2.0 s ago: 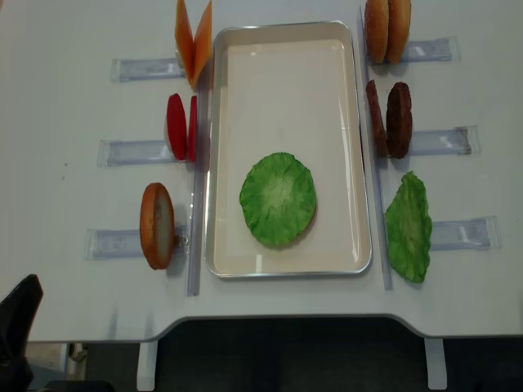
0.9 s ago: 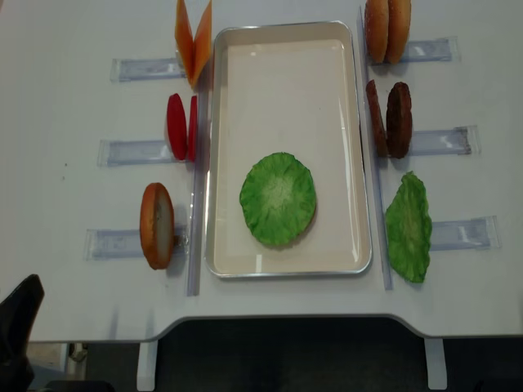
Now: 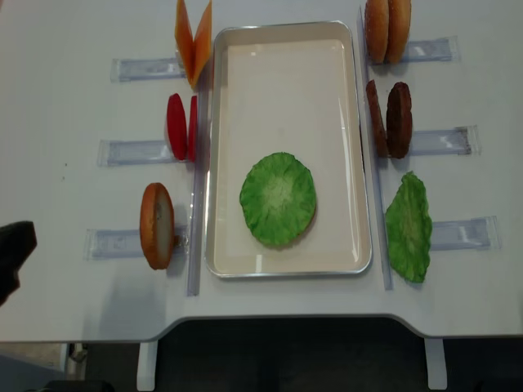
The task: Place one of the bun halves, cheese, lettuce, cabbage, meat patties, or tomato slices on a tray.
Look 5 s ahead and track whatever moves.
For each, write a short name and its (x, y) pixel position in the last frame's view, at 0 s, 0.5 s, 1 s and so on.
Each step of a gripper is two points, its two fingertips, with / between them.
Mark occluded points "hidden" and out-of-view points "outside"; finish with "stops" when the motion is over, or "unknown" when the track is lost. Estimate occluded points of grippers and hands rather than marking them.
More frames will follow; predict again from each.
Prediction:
black robot gripper: (18, 276)/(34, 226) (21, 158)/(40, 139) (24, 64)/(49, 66) (27, 46)/(63, 41) (30, 25)/(68, 20) (92, 28)/(130, 25) (147, 49)/(186, 47) (166, 74)/(204, 74) (162, 95)/(200, 98) (170, 108)/(206, 111) (173, 114)/(208, 119)

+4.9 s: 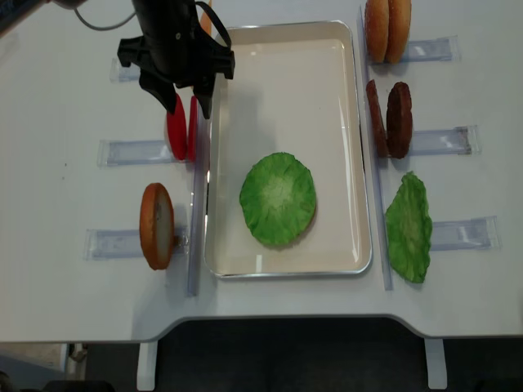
red tomato slice: (193, 128) (193, 128) (193, 128) (193, 128) (193, 128) (192, 129) (190, 129) (190, 129) (194, 119) (204, 112) (239, 117)
black robot gripper: (172, 114)/(208, 118) (175, 117)/(209, 122) (178, 121)/(211, 126) (182, 126)/(211, 132) (182, 125)/(208, 130) (182, 124)/(201, 128) (184, 124)/(194, 127) (184, 125)/(192, 127) (186, 115)/(193, 116) (196, 108)/(202, 109) (227, 111)/(234, 111)

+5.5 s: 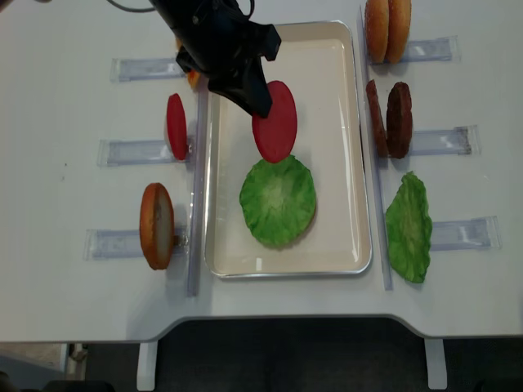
red tomato slice: (275, 122) (281, 149) (272, 194) (278, 190) (285, 191) (286, 194) (285, 192) (282, 192) (279, 196) (277, 200) (277, 201)
black robot gripper: (260, 115)/(267, 115) (266, 147)/(273, 145) (257, 192)/(264, 190) (264, 190)/(270, 188) (270, 191)/(277, 189) (270, 194)/(277, 191) (270, 192)/(276, 190) (261, 192)/(283, 189) (252, 197)/(284, 192) (241, 198)/(275, 193) (212, 173)/(248, 175)

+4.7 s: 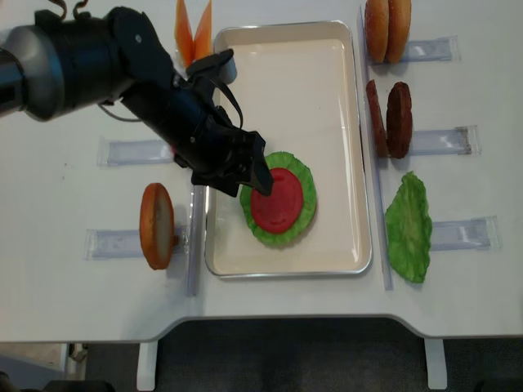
black robot gripper: (235, 196)/(269, 193) (194, 156)/(232, 161) (172, 123)/(213, 132) (149, 110)/(190, 121) (99, 89)/(142, 95) (50, 73)/(93, 76) (35, 74)/(78, 75) (26, 164)/(54, 160) (12, 235)/(31, 220) (0, 298)/(11, 273) outside

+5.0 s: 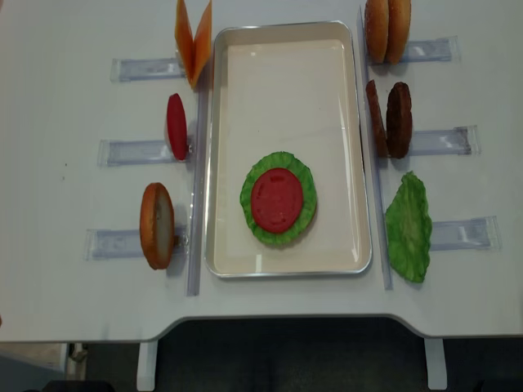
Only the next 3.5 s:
black robot gripper: outside (12, 313)/(26, 297) (16, 297)/(29, 284) (16, 295)/(29, 283) (15, 294)/(28, 282) (14, 293)/(26, 281) stops

